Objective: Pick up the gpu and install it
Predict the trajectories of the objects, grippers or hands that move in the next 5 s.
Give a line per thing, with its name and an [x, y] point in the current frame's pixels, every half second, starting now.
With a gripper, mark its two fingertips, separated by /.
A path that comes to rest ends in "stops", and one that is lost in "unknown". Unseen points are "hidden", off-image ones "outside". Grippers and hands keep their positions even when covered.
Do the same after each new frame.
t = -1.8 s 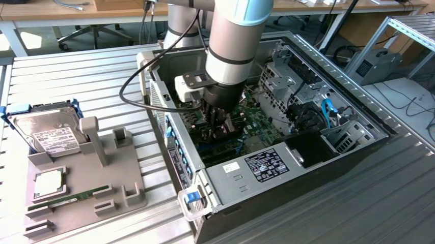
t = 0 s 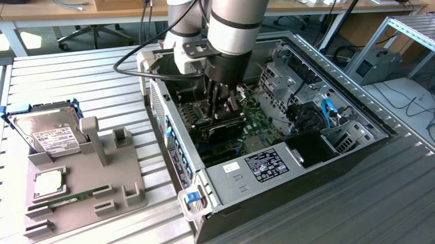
gripper: [212, 114]/[216, 123] [219, 116]/[220, 118] [227, 115]/[227, 115] [231, 114]/[231, 114] [231, 114]/[232, 114] [231, 114]/[232, 114] [230, 114]/[230, 115] [226, 116]/[226, 116] [223, 117]/[223, 117] [220, 119]/[220, 119] [217, 121]/[218, 121]

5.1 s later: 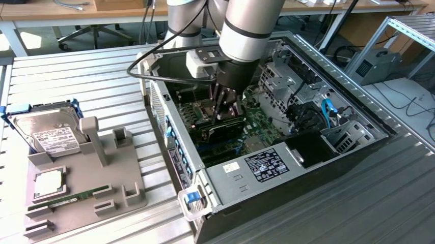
gripper: [217, 122]/[217, 122] [215, 124]/[216, 124] [214, 126]/[214, 126] [212, 127]/[212, 127] [212, 129]/[212, 129] [212, 128]/[212, 129] [211, 126]/[211, 127] [211, 128]/[211, 129] [210, 131]/[210, 132] stops

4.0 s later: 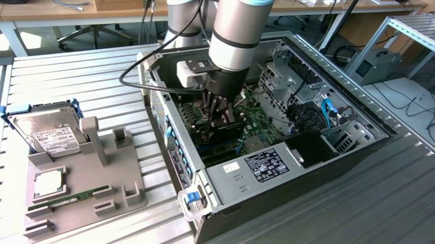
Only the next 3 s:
gripper: [210, 131]/[210, 132] [209, 134]/[209, 134] [209, 134]/[209, 134] [210, 130]/[211, 130] [213, 124]/[213, 125] [219, 122]/[219, 123] [230, 119]/[230, 120]

